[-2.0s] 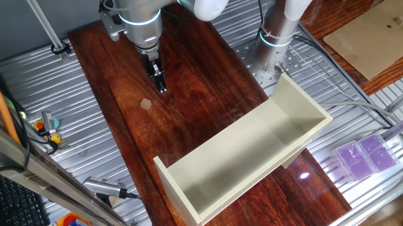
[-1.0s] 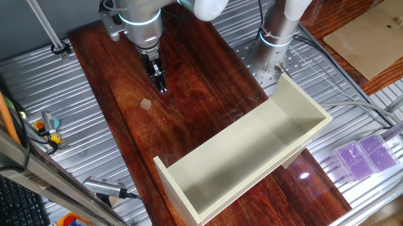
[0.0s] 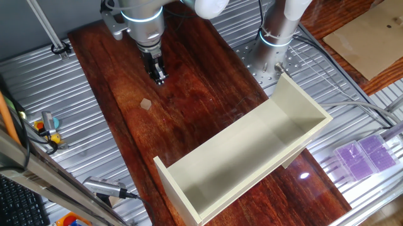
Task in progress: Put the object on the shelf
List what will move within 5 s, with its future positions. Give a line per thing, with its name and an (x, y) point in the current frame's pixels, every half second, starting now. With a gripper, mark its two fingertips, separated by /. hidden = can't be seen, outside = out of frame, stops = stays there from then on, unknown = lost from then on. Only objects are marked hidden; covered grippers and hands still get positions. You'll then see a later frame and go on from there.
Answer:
gripper: (158, 85)/(156, 81) (158, 83)/(158, 83) (150, 89)/(150, 89) (139, 91)/(139, 91) (140, 92)/(139, 91) (142, 97)/(133, 94) (145, 101)/(131, 95) (145, 101)/(132, 95) (147, 102)/(135, 97) (151, 104)/(139, 98) (152, 106)/(139, 100)

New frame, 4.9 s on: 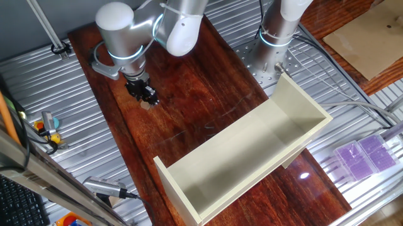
small wooden block: (146, 104) (146, 104) (146, 101) (146, 93) (146, 89) (148, 85) (156, 78) (161, 75) (165, 74) (171, 74) (173, 73)
gripper: (151, 105)/(139, 100) (151, 106)/(140, 101) (148, 102)/(142, 100) (148, 90)/(142, 87) (148, 90)/(141, 88) (148, 89)/(142, 86) (158, 78)/(152, 75) (164, 74)/(156, 72) (165, 76)/(158, 73) (176, 72)/(169, 69) (176, 72)/(168, 70)

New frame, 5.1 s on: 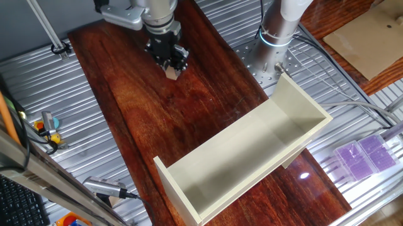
small wooden block: (173, 73) (185, 87) (201, 102) (212, 113) (218, 119) (224, 125) (221, 126) (222, 127) (224, 134) (225, 138) (225, 138)
gripper: (176, 72)/(168, 70) (187, 85)/(179, 82) (206, 104)/(198, 99) (212, 109)/(204, 105) (220, 114)/(211, 110) (230, 126)/(221, 122) (225, 127)/(217, 122) (227, 128)/(218, 123) (229, 135)/(221, 130) (229, 140)/(222, 134) (229, 139)/(222, 133)

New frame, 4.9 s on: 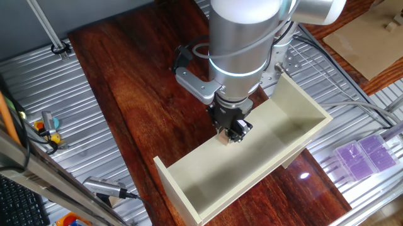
gripper: (230, 138)/(222, 133) (229, 139)/(222, 133) (228, 140)/(221, 134) (228, 140)/(220, 134) (228, 137)/(217, 129) (221, 123)/(209, 116) (213, 116)/(212, 115) (205, 112)/(205, 112) (182, 105)/(182, 105) (179, 104)/(179, 104) (168, 98)/(168, 98)

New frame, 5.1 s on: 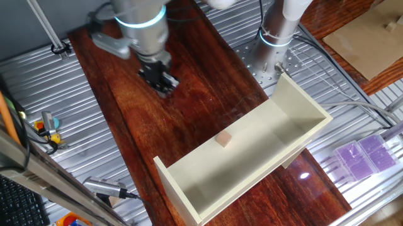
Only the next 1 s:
gripper: (164, 95)/(164, 95) (156, 90)/(156, 90) (149, 91)/(149, 91)

